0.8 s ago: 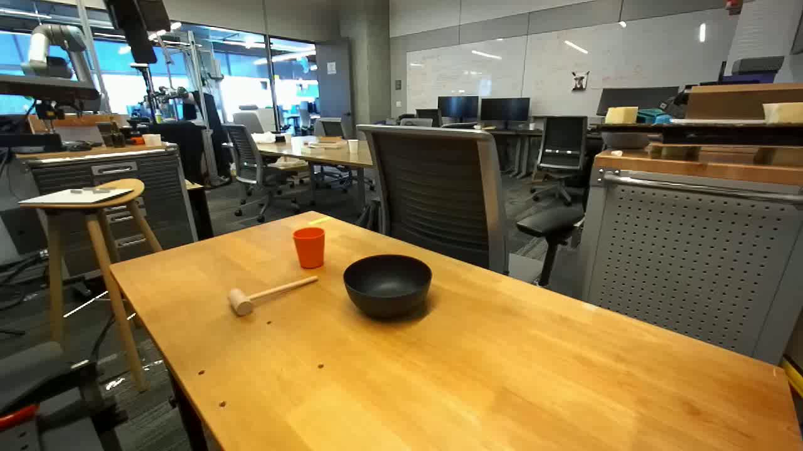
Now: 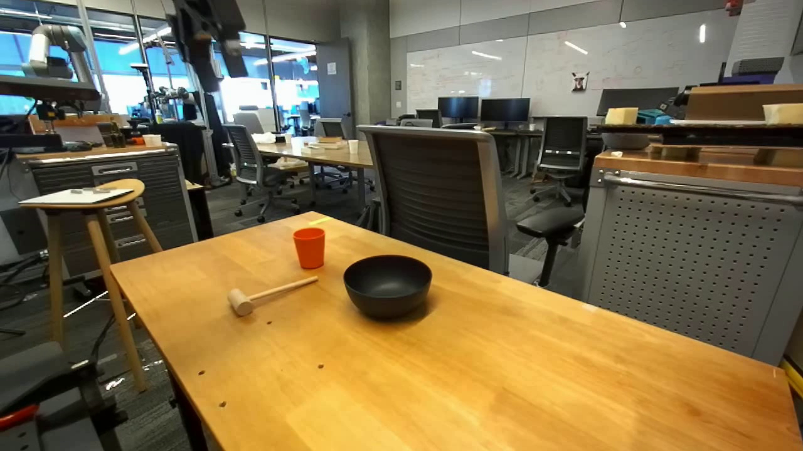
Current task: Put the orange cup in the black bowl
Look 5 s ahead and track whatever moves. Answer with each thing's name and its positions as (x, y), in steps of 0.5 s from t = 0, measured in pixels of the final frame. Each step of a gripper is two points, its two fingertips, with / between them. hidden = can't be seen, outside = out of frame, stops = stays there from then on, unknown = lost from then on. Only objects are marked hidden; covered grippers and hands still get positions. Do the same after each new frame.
gripper: (240, 75)/(215, 90) (286, 163)/(254, 155) (317, 210)/(287, 201) (332, 240)/(307, 231) (331, 244)/(322, 241) (337, 237)/(334, 236) (365, 210)/(362, 209) (358, 212)/(355, 210) (330, 217)/(314, 211) (327, 230)/(303, 223) (331, 240)/(305, 234)

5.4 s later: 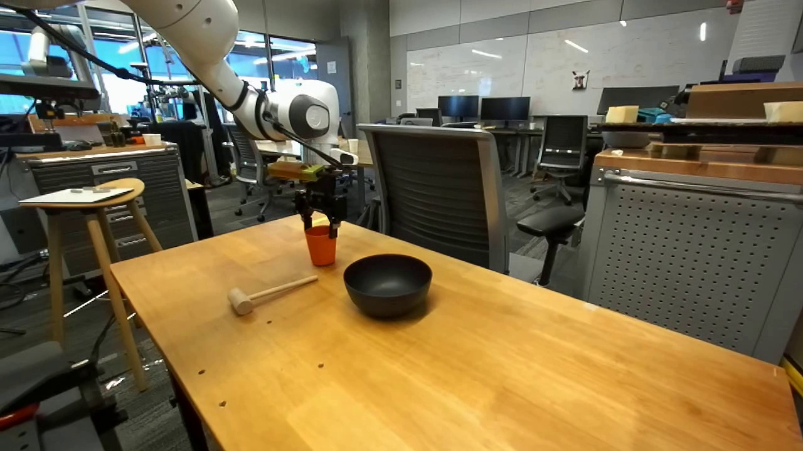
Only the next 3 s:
orange cup: (321, 246) (331, 242) (364, 214) (369, 246) (375, 274) stops
gripper: (334, 238)/(310, 234) (342, 235)/(321, 231) (373, 205)/(356, 201) (372, 245)/(360, 235) (380, 271)/(368, 257) (383, 252)/(368, 238) (362, 187)/(341, 183)

